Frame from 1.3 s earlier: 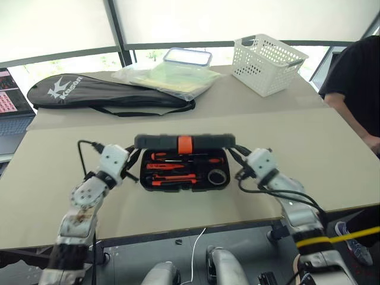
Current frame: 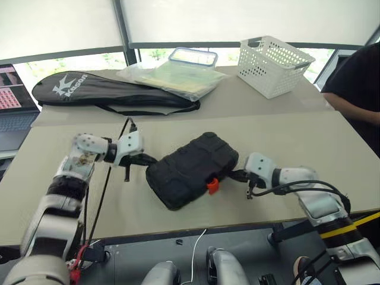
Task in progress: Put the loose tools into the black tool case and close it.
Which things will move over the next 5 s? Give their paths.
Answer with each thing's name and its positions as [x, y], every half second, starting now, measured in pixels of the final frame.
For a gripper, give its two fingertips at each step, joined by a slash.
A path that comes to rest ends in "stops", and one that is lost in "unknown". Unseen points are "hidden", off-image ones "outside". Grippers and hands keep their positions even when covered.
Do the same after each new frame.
left gripper: [157, 160]/[156, 163] [179, 168]/[178, 170] [196, 169]/[195, 172] [197, 169]/[196, 172] [197, 168]/[196, 171] [196, 165]/[195, 168] stops
right gripper: [228, 173]/[227, 175] [230, 180]/[230, 182] [224, 187]/[224, 189] [219, 181]/[219, 183] [216, 176]/[216, 179] [222, 183]/[222, 185] [225, 186]/[225, 189] [224, 192]/[224, 194] [223, 193]/[223, 196] [220, 181]/[220, 184] [218, 176]/[218, 179]

